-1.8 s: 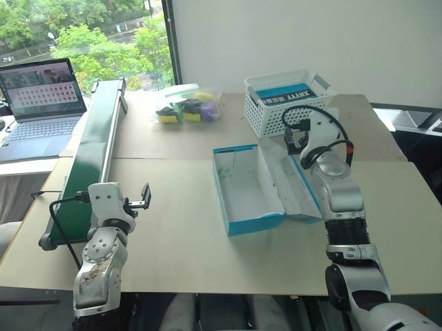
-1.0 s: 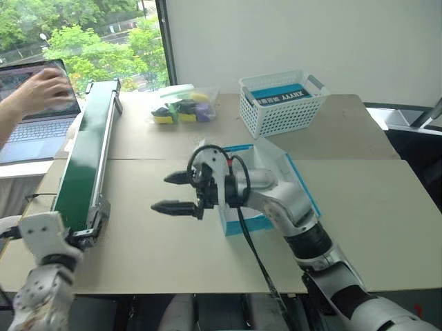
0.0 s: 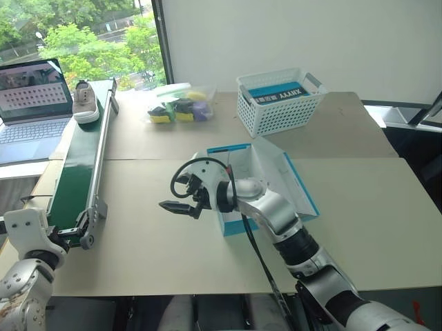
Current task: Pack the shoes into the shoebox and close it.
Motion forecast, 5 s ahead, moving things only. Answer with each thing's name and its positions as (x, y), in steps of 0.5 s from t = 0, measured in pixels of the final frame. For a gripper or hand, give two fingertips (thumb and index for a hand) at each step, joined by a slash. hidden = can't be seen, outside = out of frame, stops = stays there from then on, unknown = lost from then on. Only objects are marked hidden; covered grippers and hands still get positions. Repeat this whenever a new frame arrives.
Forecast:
grey sneaker with white sole: (86, 103) (81, 120) (75, 139) (69, 162) (67, 182) (71, 185) (116, 161) (168, 152) (184, 150) (188, 148) (219, 140)
left gripper: (50, 212)/(88, 210) (46, 213)/(84, 211) (44, 214)/(82, 211) (42, 215)/(80, 211) (51, 211)/(83, 208) (62, 205)/(87, 204) (106, 189)/(127, 186) (156, 183)/(174, 180) (171, 182)/(189, 179) (173, 182)/(197, 181) (168, 193)/(193, 201)
right gripper: (158, 203)/(174, 179) (160, 203)/(176, 179) (161, 203)/(177, 179) (162, 202)/(177, 179) (163, 200)/(179, 177) (164, 197)/(181, 175) (167, 178)/(186, 166) (186, 154)/(194, 153) (193, 149)/(200, 148) (194, 144)/(201, 144) (223, 135)/(229, 134)

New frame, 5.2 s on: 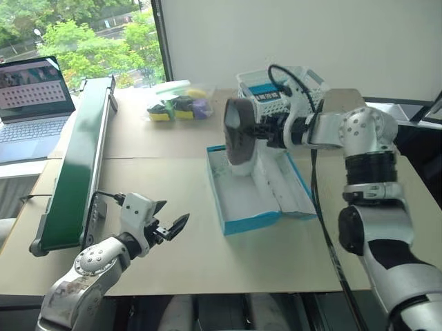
grey sneaker with white sole: (240, 136) (245, 174) stops
grey sneaker with white sole: hidden hidden hidden (74, 76) (95, 89) (89, 104) (83, 121) (77, 140) (71, 159) (71, 164) (75, 156)
left gripper: (167, 201)/(189, 214) (180, 200)/(202, 214) (180, 202)/(203, 216) (137, 178)/(166, 185) (61, 201)/(97, 200) (57, 206)/(94, 204) (54, 208)/(92, 206) (52, 208)/(90, 207) (50, 208)/(89, 208) (53, 201)/(88, 200) (62, 185)/(91, 183)
right gripper: (243, 130)/(249, 129) (242, 169)/(246, 163) (241, 170)/(245, 164) (231, 133)/(237, 129) (186, 185)/(198, 166) (180, 198)/(192, 173) (179, 202)/(191, 175) (177, 200)/(191, 175) (176, 199)/(191, 174) (176, 193)/(193, 171) (178, 185)/(197, 167)
human hand: outside outside outside (58, 70)/(65, 69) (36, 97)/(46, 94) outside outside outside outside outside outside

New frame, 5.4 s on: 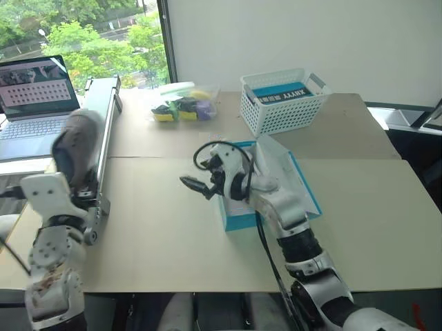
grey sneaker with white sole: (77, 150) (147, 158) (185, 162) (185, 159) (195, 132) (227, 156) (236, 176) (237, 188) (238, 188) (236, 189) (233, 191)
left gripper: (70, 172)/(94, 170) (135, 176)/(157, 176) (171, 178)/(192, 180) (169, 177)/(193, 179) (171, 182)/(198, 191) (167, 190)/(193, 208) (173, 198)/(196, 221) (180, 198)/(202, 222) stops
right gripper: (180, 178)/(200, 163) (184, 164)/(197, 159) (192, 157)/(198, 154) (194, 155)/(199, 153) (201, 128)/(207, 127) (230, 148)/(235, 143) (237, 166)/(241, 160) (236, 178)/(240, 171) (232, 176)/(236, 171) (225, 156)/(228, 152) (225, 165)/(229, 162)

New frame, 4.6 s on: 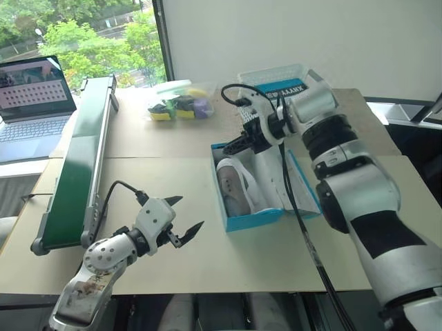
grey sneaker with white sole: (248, 183) (247, 183) (242, 183) (245, 183) (244, 184) (256, 184) (259, 184) (260, 181) (238, 174) (233, 172) (231, 172)
grey sneaker with white sole: (235, 189) (233, 191) (227, 194) (233, 193) (235, 193) (251, 193) (255, 192) (254, 190) (230, 182) (225, 180) (223, 180)
blue shoebox with hinged lid: (262, 184) (260, 184) (255, 184) (260, 184) (261, 184) (271, 183) (272, 182) (271, 180) (252, 174) (253, 171) (256, 168)
left gripper: (183, 197)/(204, 221) (182, 198)/(204, 222) (182, 197)/(204, 220) (182, 191)/(204, 215) (185, 189)/(206, 214) (188, 190)/(207, 215) (190, 190)/(208, 215) (188, 191)/(206, 216) (186, 190)/(205, 215) (186, 188)/(204, 214) (186, 186)/(204, 212)
right gripper: (223, 151)/(227, 147) (225, 169)/(229, 165) (217, 174)/(221, 171) (220, 141)/(225, 137) (275, 245)/(281, 238) (283, 230)/(288, 227) (288, 220)/(292, 217) (295, 211)/(299, 207) (270, 208)/(273, 200) (281, 200)/(286, 193) (294, 185)/(302, 183)

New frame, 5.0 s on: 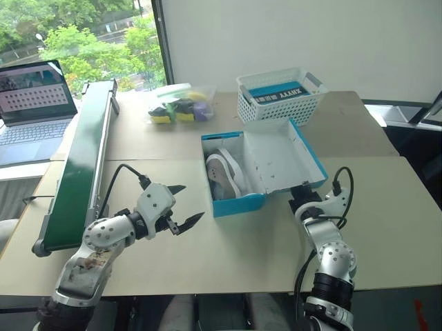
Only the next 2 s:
blue shoebox with hinged lid: (256, 168) (244, 169) (233, 171) (233, 174) (235, 175)
left gripper: (186, 186)/(204, 212) (183, 187)/(203, 212) (179, 188)/(200, 212) (168, 192)/(193, 213) (155, 183)/(184, 199)
right gripper: (294, 185)/(302, 183) (244, 163)/(253, 161) (199, 134)/(208, 132) (194, 165)/(201, 159) (208, 137)/(215, 134)

